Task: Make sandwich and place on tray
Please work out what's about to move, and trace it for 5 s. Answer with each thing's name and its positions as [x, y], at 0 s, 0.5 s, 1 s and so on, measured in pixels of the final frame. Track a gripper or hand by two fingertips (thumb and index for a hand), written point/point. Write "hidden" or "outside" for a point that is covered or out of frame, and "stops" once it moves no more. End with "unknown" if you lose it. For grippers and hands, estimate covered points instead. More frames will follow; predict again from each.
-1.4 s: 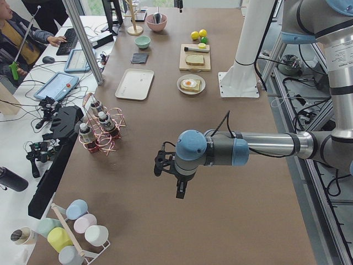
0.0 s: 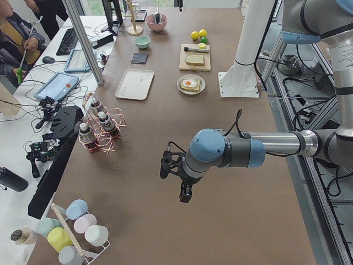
reacher stick with green handle: [28, 49] [31, 48] [35, 47] [39, 47] stops
hand on the left: [21, 70]/[25, 72] [25, 68]/[28, 71] [29, 67]/[31, 69] [32, 66]/[35, 68] stops
hand on the right: [28, 41]/[25, 46] [31, 43]/[29, 48] [35, 44]/[32, 49] [38, 45]/[36, 50] [38, 45]/[36, 50] [37, 45]/[35, 49] [37, 45]/[35, 49] [36, 42]/[33, 47] [35, 41]/[33, 46] [37, 43]/[35, 48] [37, 44]/[36, 49]
robot's left gripper: [181, 197]/[184, 175] [182, 197]/[184, 175] [179, 194]/[183, 173] [176, 192]/[180, 170] [174, 190]/[178, 169] [173, 189]/[176, 168] [171, 189]/[174, 167] [169, 188]/[172, 167] stops
robot's right gripper: [182, 14]/[180, 9] [181, 13]/[180, 9] [179, 17]/[178, 13] [179, 28]/[180, 25] [184, 42]/[186, 38] [189, 51]/[191, 48] [192, 54]/[193, 51] [193, 56]/[194, 53] [194, 58]/[195, 55] [195, 59]/[195, 56] [196, 59]/[196, 58]

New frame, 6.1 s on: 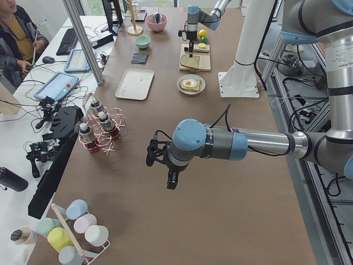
plain bread slice: [190, 62] [190, 68] [192, 77] [191, 81] stops
hand on the left: [29, 63]/[31, 66] [24, 36]/[26, 39] [12, 12]/[10, 11] [13, 12]/[11, 11] [24, 35]/[27, 40] [30, 51]/[35, 59] [28, 57]/[31, 64] [26, 60]/[28, 66] [26, 57]/[27, 64] [27, 58]/[26, 65] [22, 65]/[22, 71]
robot's left gripper: [170, 184]/[173, 162] [170, 183]/[173, 162] [170, 183]/[173, 161] [169, 182]/[173, 161] [170, 182]/[173, 161] [170, 181]/[173, 160] [168, 169]/[171, 149] [168, 144]/[171, 127] [170, 119]/[171, 105] [179, 100]/[180, 88] [193, 94]/[193, 83]
robot's right gripper: [192, 59]/[192, 59] [192, 66]/[192, 65] [194, 74]/[194, 74] [193, 78]/[193, 78] [192, 78]/[192, 78] [191, 79]/[191, 77] [189, 75]/[190, 72] [183, 65]/[185, 61] [180, 55]/[182, 51] [181, 45]/[182, 42] [182, 36]/[182, 33]

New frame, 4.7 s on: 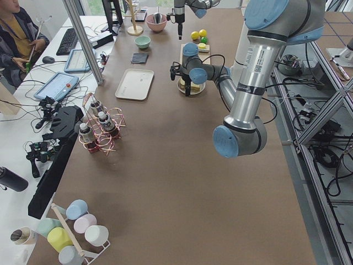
plain bread slice: [190, 82] [190, 82] [190, 82] [190, 82] [190, 82] [187, 80] [181, 77] [176, 75] [160, 75] [144, 75] [135, 76]
white plate with egg on bread: [191, 84] [191, 84] [191, 84] [191, 84] [191, 84] [187, 82] [182, 80] [177, 77] [161, 77] [145, 77] [136, 79]
reacher stick with green handle: [34, 45] [33, 44] [33, 42] [33, 39] [33, 37] [31, 36] [29, 35] stops
hand on the left: [28, 61]/[26, 67] [18, 67]/[19, 74] [15, 70]/[17, 76] [18, 68]/[21, 74] [22, 66]/[25, 72] [24, 65]/[28, 70] [25, 64]/[30, 69] [26, 63]/[31, 67] stops
hand on the right: [34, 41]/[30, 45] [34, 40]/[30, 44] [33, 37]/[30, 42] [33, 35]/[30, 40] [33, 32]/[30, 38] [31, 32]/[29, 38] [28, 33]/[29, 38] stops
robot's left gripper: [187, 96]/[186, 85] [193, 95]/[193, 85] [191, 98]/[192, 89] [191, 98]/[191, 92] [191, 98]/[192, 94] [192, 95]/[192, 95] [190, 91]/[190, 91] [178, 87]/[178, 87] [158, 85]/[158, 85] [145, 85]/[145, 84] [138, 87]/[138, 87]
robot's right gripper: [182, 42]/[182, 38] [184, 34]/[183, 30] [185, 32]/[185, 28] [186, 31]/[185, 28] [186, 31]/[185, 27] stops

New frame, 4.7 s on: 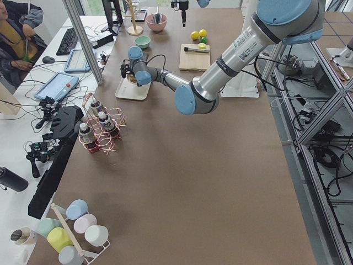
robot's left gripper: [141, 86]/[141, 85] [136, 89]/[136, 88] [134, 91]/[134, 91] [134, 91]/[134, 90] [134, 93]/[134, 85] [139, 95]/[139, 87] [146, 105]/[147, 96] [145, 125]/[149, 116] [141, 159]/[150, 144] [154, 186]/[163, 168] [160, 190]/[168, 172]
robot's right gripper: [185, 29]/[185, 25] [185, 29]/[185, 25] [186, 29]/[185, 25] [186, 29]/[185, 26] [186, 29]/[185, 26] [185, 28]/[184, 25] [184, 26]/[183, 22] [183, 18]/[181, 14] [182, 11]/[180, 7] [182, 9]/[180, 4] [181, 8]/[179, 3]

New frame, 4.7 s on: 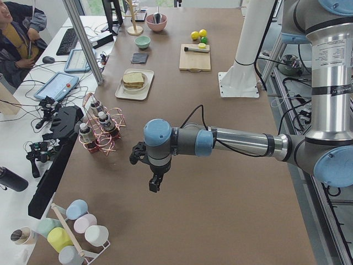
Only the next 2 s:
hand on the right: [30, 35]/[32, 41] [29, 35]/[32, 41] [29, 35]/[32, 41] [30, 35]/[33, 41] [34, 33]/[40, 39]
robot's left gripper: [157, 189]/[166, 171] [163, 190]/[171, 172] [172, 196]/[178, 177] stops

